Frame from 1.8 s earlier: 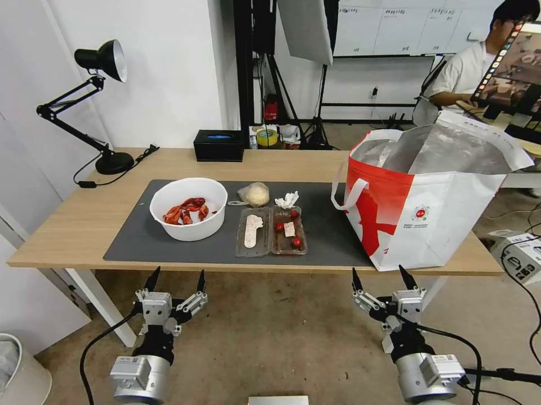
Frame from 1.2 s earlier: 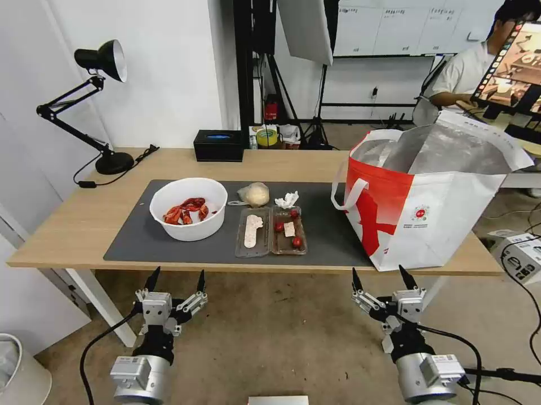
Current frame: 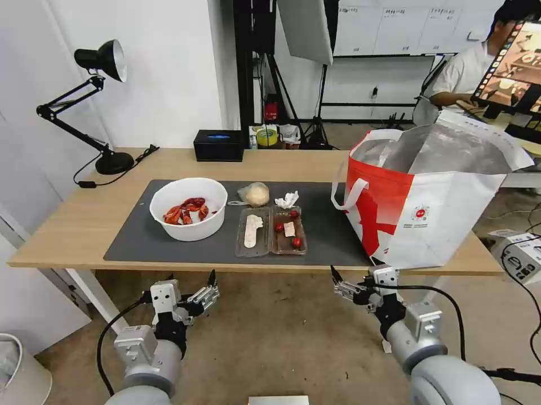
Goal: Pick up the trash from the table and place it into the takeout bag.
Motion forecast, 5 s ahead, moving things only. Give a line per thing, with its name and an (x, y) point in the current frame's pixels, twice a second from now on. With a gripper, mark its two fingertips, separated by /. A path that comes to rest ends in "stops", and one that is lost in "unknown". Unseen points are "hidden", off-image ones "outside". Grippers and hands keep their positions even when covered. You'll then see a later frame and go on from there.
robot's left gripper: (171, 278)/(214, 271) (175, 275)/(217, 268) (189, 267)/(227, 256) (224, 263)/(250, 244) (245, 266)/(264, 241) (255, 265)/(274, 239) (260, 258)/(278, 232) (263, 260)/(282, 234) (263, 260)/(282, 235) (259, 257)/(277, 232) (257, 251)/(274, 224)
robot's right gripper: (372, 260)/(331, 269) (364, 262)/(325, 272) (363, 260)/(323, 270) (368, 259)/(328, 269) (379, 261)/(338, 270) (379, 264)/(338, 273) (380, 268)/(339, 275) (382, 271)/(340, 278) (382, 272)/(341, 278) (380, 274)/(339, 280) (379, 276)/(338, 282)

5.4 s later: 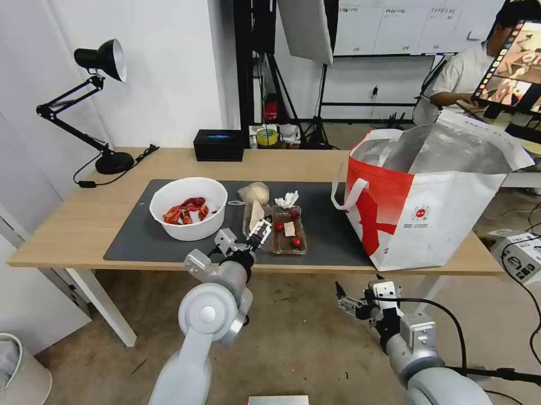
clear plastic clamshell box with cherry tomatoes: (276, 227) (280, 228) (285, 228) stops
robot's left gripper: (254, 241)/(271, 215) (256, 233)/(274, 206) (275, 227)/(294, 202) (285, 221)/(310, 203) (290, 212)/(304, 217) (300, 228)/(300, 228) (290, 232)/(290, 232) (286, 235)/(286, 235) stops
robot's right gripper: (378, 278)/(337, 284) (380, 279)/(338, 285) (386, 281)/(343, 287) (392, 281)/(348, 285) (383, 260)/(345, 257) (374, 231)/(351, 214) (346, 234)/(328, 214) (322, 225)/(302, 206) (311, 227)/(289, 211) (304, 223)/(281, 209) (298, 227)/(274, 215)

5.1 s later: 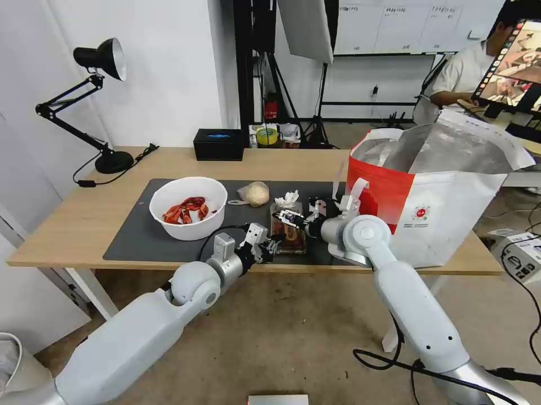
clear plastic clamshell box with cherry tomatoes: (288, 229) (288, 229) (287, 229) (284, 225) (282, 206) (337, 133) (408, 116) (430, 132) hidden hidden hidden
robot's left gripper: (285, 235)/(285, 235) (287, 235)/(288, 235) (286, 236)/(286, 236) (261, 232)/(262, 232) (230, 236)/(241, 240) (209, 248)/(239, 258) (217, 254)/(249, 264) (218, 252)/(251, 263) (218, 253)/(251, 264) (214, 250)/(247, 261) (201, 247)/(234, 257)
robot's right gripper: (298, 228)/(274, 215) (294, 231)/(276, 221) (292, 230)/(287, 227) (286, 222)/(285, 222) (283, 202)/(283, 202) (346, 114)/(346, 114) (440, 90)/(439, 90) (437, 135)/(437, 135) (434, 141)/(431, 140) (436, 142)/(414, 131) (377, 145)/(342, 153)

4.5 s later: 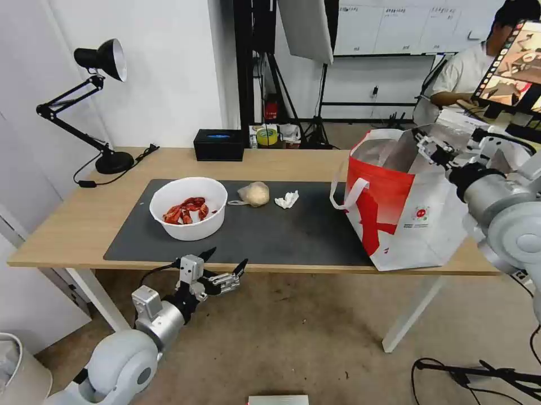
robot's left gripper: (214, 250)/(247, 261) (201, 247)/(234, 257) (180, 250)/(214, 259) (172, 266)/(206, 272) (173, 272)/(206, 278) (173, 269)/(206, 275) (174, 270)/(207, 275) (173, 273)/(207, 279) stops
robot's right gripper: (436, 142)/(414, 131) (377, 145)/(342, 153) (363, 202)/(327, 216) (360, 256)/(326, 263) (354, 264)/(321, 270) (343, 249)/(310, 256) (319, 228)/(288, 238) (306, 204)/(274, 210) (304, 190)/(274, 193) (301, 195)/(272, 198) (301, 197)/(273, 199)

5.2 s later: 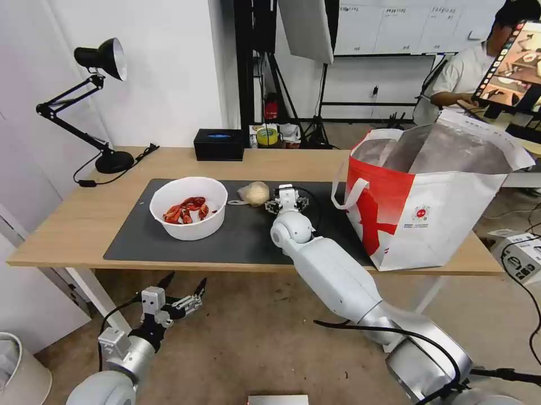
crumpled white tissue: hidden hidden hidden hidden (281, 180) (300, 129) (407, 99) (420, 133) hidden hidden hidden
robot's left gripper: (173, 274)/(206, 280) (173, 274)/(206, 280) (170, 276)/(204, 280) (171, 274)/(204, 279) (170, 274)/(204, 278) (169, 272)/(203, 277) (179, 271)/(213, 278) (182, 271)/(216, 278) (180, 269)/(215, 275) stops
robot's right gripper: (301, 197)/(273, 200) (302, 198)/(274, 200) (293, 201)/(278, 202) (286, 200)/(286, 200) (279, 183)/(279, 183) (304, 127)/(304, 127) (405, 109)/(405, 109) (420, 136)/(409, 136) (430, 134)/(395, 133) (374, 152)/(335, 160) (351, 207)/(314, 220)

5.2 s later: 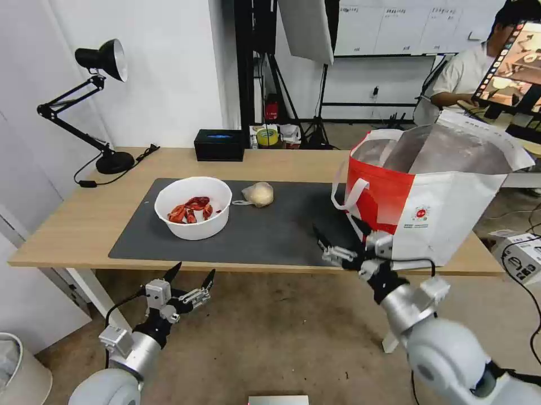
robot's left gripper: (179, 265)/(214, 271) (179, 270)/(213, 276) (176, 277)/(210, 283) (177, 281)/(211, 287) (177, 280)/(211, 286) (175, 281)/(209, 287) (170, 284)/(204, 288) (168, 282)/(202, 286) stops
robot's right gripper: (352, 225)/(316, 236) (354, 270)/(317, 277) (351, 283)/(314, 289) (351, 281)/(315, 287) (341, 236)/(306, 245) (314, 201)/(283, 210) (284, 182)/(255, 189) (276, 180)/(249, 187) (272, 185)/(245, 192) (274, 190)/(248, 197) (266, 195)/(252, 199)

